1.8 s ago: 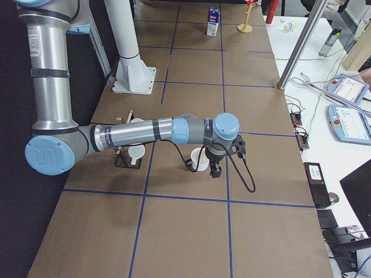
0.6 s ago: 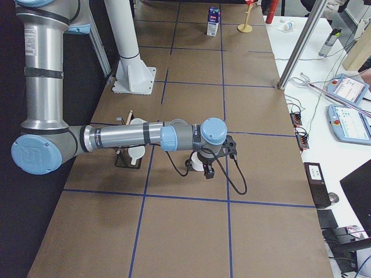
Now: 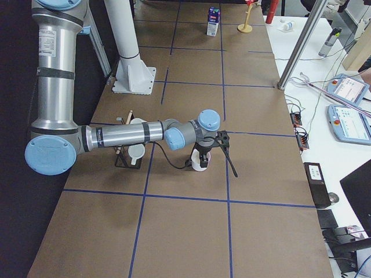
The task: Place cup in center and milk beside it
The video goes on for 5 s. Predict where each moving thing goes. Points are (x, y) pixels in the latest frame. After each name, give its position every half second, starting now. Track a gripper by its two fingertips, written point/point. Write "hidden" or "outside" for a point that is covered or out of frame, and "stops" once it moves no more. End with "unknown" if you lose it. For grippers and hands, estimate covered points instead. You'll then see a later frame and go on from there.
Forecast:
white cup with dark handle: (199, 160) (199, 160) (199, 160) (199, 160) (199, 157) (199, 150) (205, 111) (211, 78) (211, 77) (211, 77) hidden
robot's left gripper: outside outside outside outside outside outside outside outside outside outside (216, 1)/(216, 6)
robot's right gripper: (200, 149)/(202, 165) (199, 149)/(199, 164) (201, 146)/(202, 161) (202, 152)/(203, 167) (202, 159)/(202, 170) (200, 155)/(200, 156) (206, 104)/(206, 105) (213, 78)/(213, 79) (212, 76)/(212, 77) (214, 66)/(213, 73) (221, 73)/(219, 87)

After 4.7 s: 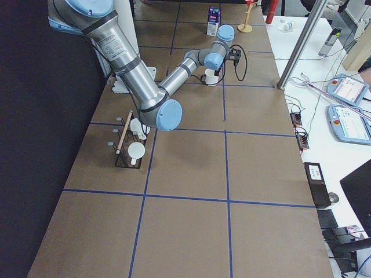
blue and white milk carton: (213, 21) (213, 21) (213, 21) (213, 21) (215, 25) (218, 28) (220, 32) (220, 46) (220, 56) hidden hidden
robot's left gripper: outside (216, 5)/(215, 9) (216, 7)/(214, 12) (214, 11)/(212, 16) (214, 14)/(212, 18) (215, 16)/(215, 18) (221, 26)/(221, 28) (223, 43)/(224, 45) (219, 50)/(220, 52) (217, 51)/(218, 54) (215, 53)/(216, 56)
robot's right gripper: (218, 65)/(216, 75) (221, 76)/(219, 90) (219, 78)/(218, 92) (218, 78)/(216, 92) (216, 78)/(215, 92) (215, 78)/(214, 92) (211, 79)/(210, 93) stops

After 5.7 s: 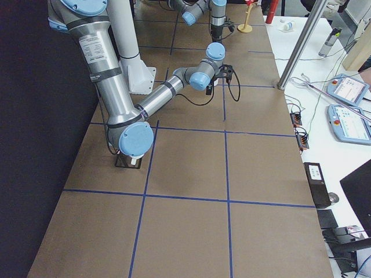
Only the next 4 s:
robot's left gripper: (215, 48)/(217, 55) (216, 32)/(218, 38) (222, 11)/(222, 17) outside/(222, 0) outside outside outside outside outside
robot's right gripper: (209, 79)/(208, 93) (210, 79)/(208, 93) (215, 86)/(214, 101) (224, 99)/(223, 116) (227, 125)/(228, 143) (223, 140)/(226, 159) (214, 152)/(218, 171) (209, 160)/(213, 179) (208, 160)/(212, 179)

